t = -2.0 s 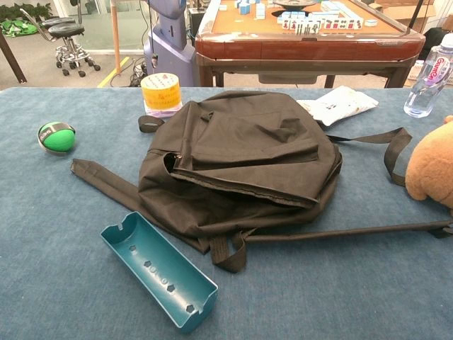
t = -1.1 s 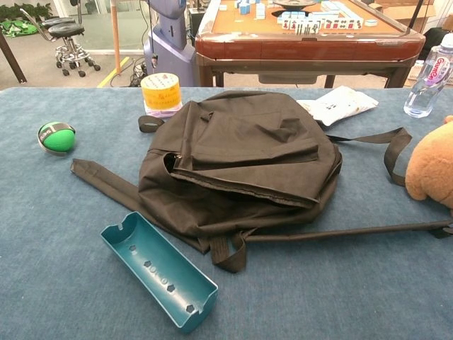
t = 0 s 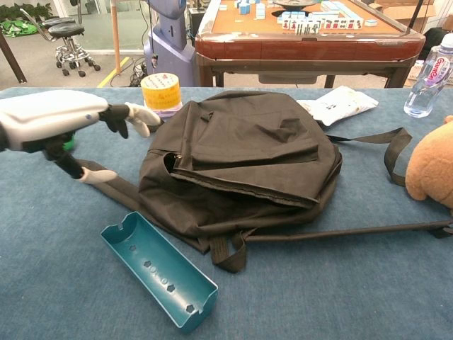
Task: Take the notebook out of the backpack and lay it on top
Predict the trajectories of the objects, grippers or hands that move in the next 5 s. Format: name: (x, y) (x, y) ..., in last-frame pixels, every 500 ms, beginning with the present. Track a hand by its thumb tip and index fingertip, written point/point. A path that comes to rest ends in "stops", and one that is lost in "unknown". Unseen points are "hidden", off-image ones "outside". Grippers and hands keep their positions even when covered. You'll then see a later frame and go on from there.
black backpack: (239, 164) (239, 164) (239, 164) (239, 164) (239, 163) (237, 158) (235, 154) stops
left robot hand: (116, 175)/(160, 123) (166, 193)/(196, 151) (198, 184)/(214, 159) (199, 163)/(214, 149) (200, 122)/(209, 110) (194, 89)/(202, 76) (181, 82)/(188, 69) (178, 84)/(182, 71) (176, 78)/(181, 66) (170, 75)/(176, 64) (171, 77)/(177, 67)
right robot hand: outside outside outside outside outside (413, 188)/(384, 174) (291, 198)/(273, 193) (254, 182)/(242, 171) (250, 184)/(240, 160) (248, 188)/(238, 164) (241, 186)/(234, 158)

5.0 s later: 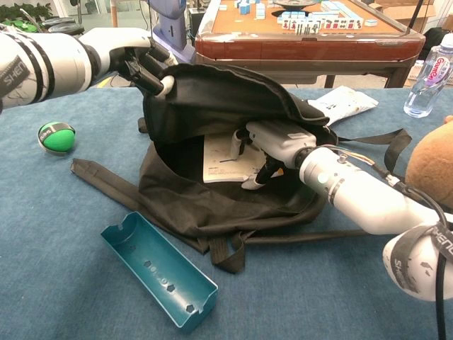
black backpack: (234, 151) (233, 150) (231, 147) (231, 144) (230, 143) (229, 137) (232, 150) (236, 162) stops
white and yellow notebook: (240, 152) (237, 146) (234, 138) (236, 130) (239, 128) (249, 134) (292, 100) (317, 51) (299, 57) (254, 118) (266, 168)
left robot hand: (171, 77)/(177, 67) (170, 79)/(176, 69) (168, 80)/(173, 67) (166, 77)/(170, 64) (158, 72)/(163, 61) (154, 72)/(158, 59) (144, 86)/(152, 72) (137, 116)/(158, 89) (120, 122)/(143, 71) (93, 120)/(115, 69) (45, 120)/(66, 68)
right robot hand: (241, 186)/(234, 158) (235, 176)/(228, 155) (230, 158)/(224, 142) (232, 140)/(231, 135) (239, 127)/(236, 121) (257, 106)/(252, 99) (314, 45)/(305, 40) (346, 0)/(336, 0) (314, 13)/(306, 12) (268, 74)/(257, 60) (343, 123)/(294, 56)

